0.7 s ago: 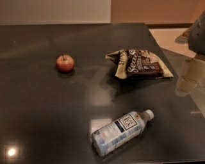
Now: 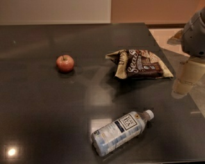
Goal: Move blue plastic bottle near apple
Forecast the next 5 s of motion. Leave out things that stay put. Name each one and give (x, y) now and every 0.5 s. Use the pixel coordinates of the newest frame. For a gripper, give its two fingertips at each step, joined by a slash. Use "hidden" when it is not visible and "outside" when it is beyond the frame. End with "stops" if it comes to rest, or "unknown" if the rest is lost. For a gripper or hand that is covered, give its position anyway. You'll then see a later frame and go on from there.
blue-labeled plastic bottle: (120, 132) (120, 132) (120, 132) (120, 132) (120, 132) (119, 132) (117, 124) (111, 111) (100, 97) (89, 86) (79, 82)
robot gripper: (176, 97)/(168, 43) (165, 110)/(148, 57) (153, 123)/(129, 70) (150, 136)/(121, 83) (148, 149)/(113, 95) (137, 144)/(115, 108) (129, 132)/(116, 109) (122, 119)/(112, 98) (110, 104)/(104, 86) (97, 94)/(94, 77) (86, 89)/(85, 73)

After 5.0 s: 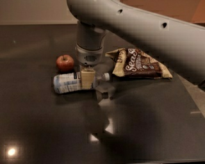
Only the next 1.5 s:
blue-labeled plastic bottle: (79, 82) (75, 78) (75, 76) (76, 74)
robot gripper: (86, 89)/(85, 73) (81, 86)/(81, 70) (81, 83)/(80, 68) (82, 82)/(82, 67)

